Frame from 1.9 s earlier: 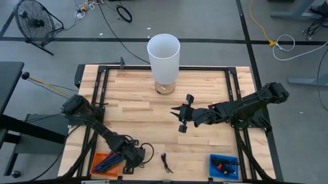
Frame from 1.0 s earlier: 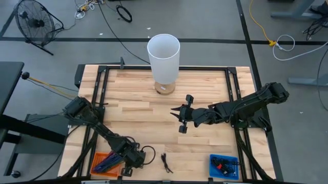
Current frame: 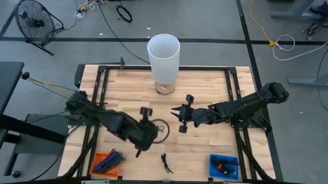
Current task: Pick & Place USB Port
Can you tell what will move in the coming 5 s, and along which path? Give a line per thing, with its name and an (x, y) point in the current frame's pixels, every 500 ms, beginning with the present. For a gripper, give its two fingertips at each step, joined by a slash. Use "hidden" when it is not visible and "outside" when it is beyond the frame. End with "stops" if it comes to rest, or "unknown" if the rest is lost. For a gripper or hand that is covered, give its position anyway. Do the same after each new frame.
black coiled USB cable: (157, 129) (160, 120) (163, 111) (164, 113) (164, 113) (164, 112) (193, 131) hidden hidden hidden hidden
robot's left gripper: (154, 128)/(154, 129) (156, 112)/(156, 113) (161, 111)/(161, 112) (162, 113)/(162, 114) (163, 114)/(163, 114) (163, 112)/(162, 117) (160, 111)/(160, 115) stops
robot's right gripper: (171, 113)/(171, 109) (171, 113)/(171, 111) (170, 115)/(171, 112) (169, 119)/(171, 108) (169, 115)/(170, 112) (171, 113)/(171, 113) (195, 129)/(195, 129) (223, 157)/(223, 157) (232, 163)/(232, 163) (231, 160)/(232, 160) (228, 159)/(230, 157)

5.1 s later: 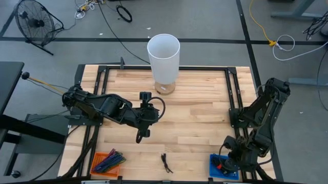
black bundled USB cable: (166, 163) (166, 163) (166, 163) (166, 163) hidden hidden hidden hidden hidden (190, 153) (192, 151)
robot's left gripper: (159, 110)/(159, 115) (160, 130)/(158, 134) (160, 153)/(158, 156) (167, 160)/(164, 163) (167, 166)/(163, 169) (170, 166)/(165, 171) (170, 165)/(166, 170) (168, 168)/(168, 168) (183, 163)/(182, 164) (192, 153)/(191, 154) (196, 149)/(195, 151)
robot's right gripper: (228, 159)/(230, 157) (222, 153)/(223, 151) (214, 151)/(214, 148) (211, 150)/(211, 147) (210, 149)/(210, 146) (209, 150)/(210, 147) (208, 154)/(208, 151) (208, 155)/(207, 152) (207, 156)/(207, 153) (206, 155)/(206, 152) (203, 154)/(203, 150)

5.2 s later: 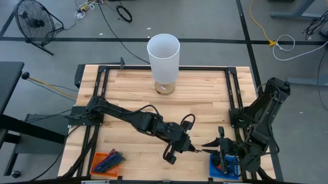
black bundled USB cable: (192, 149) (193, 146) (193, 146) (193, 147) (193, 147) (192, 151) hidden hidden hidden hidden (230, 170)
robot's left gripper: (194, 149)/(194, 150) (195, 146)/(195, 147) (195, 146)/(195, 147) (195, 147)/(194, 148) (195, 146)/(194, 148) (186, 144)/(185, 147) (175, 141)/(174, 144) (173, 141)/(172, 144) (172, 140)/(171, 143) (172, 140)/(171, 143) (168, 132)/(167, 135)
robot's right gripper: (202, 150)/(202, 147) (202, 156)/(202, 152) (201, 154)/(201, 149) (199, 152)/(199, 143) (195, 148)/(195, 147) (197, 151)/(197, 151) (213, 164)/(213, 164) (231, 167)/(231, 167) (234, 170)/(234, 168) (228, 170)/(231, 164) (212, 166)/(212, 160)

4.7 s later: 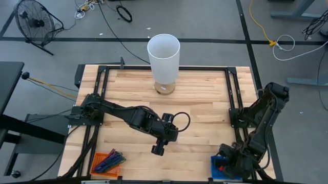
robot's left gripper: (173, 137)/(172, 141) (164, 125)/(163, 128) (139, 101)/(139, 104) (132, 95)/(133, 98) (133, 96)/(134, 98) (134, 99)/(134, 101) (134, 98)/(134, 101) (134, 102)/(134, 105) (132, 100)/(132, 103) (127, 106)/(127, 109) (128, 106)/(128, 108)
robot's right gripper: (224, 168)/(227, 162) (197, 144)/(199, 138) (197, 113)/(201, 109) (200, 104)/(203, 99) (200, 103)/(201, 98) (201, 108)/(201, 103) (210, 116)/(208, 109) (205, 108)/(205, 103) stops

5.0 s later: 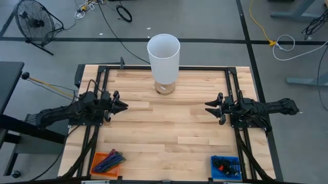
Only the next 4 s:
robot's left gripper: (128, 106)/(128, 108) (127, 116)/(126, 118) stops

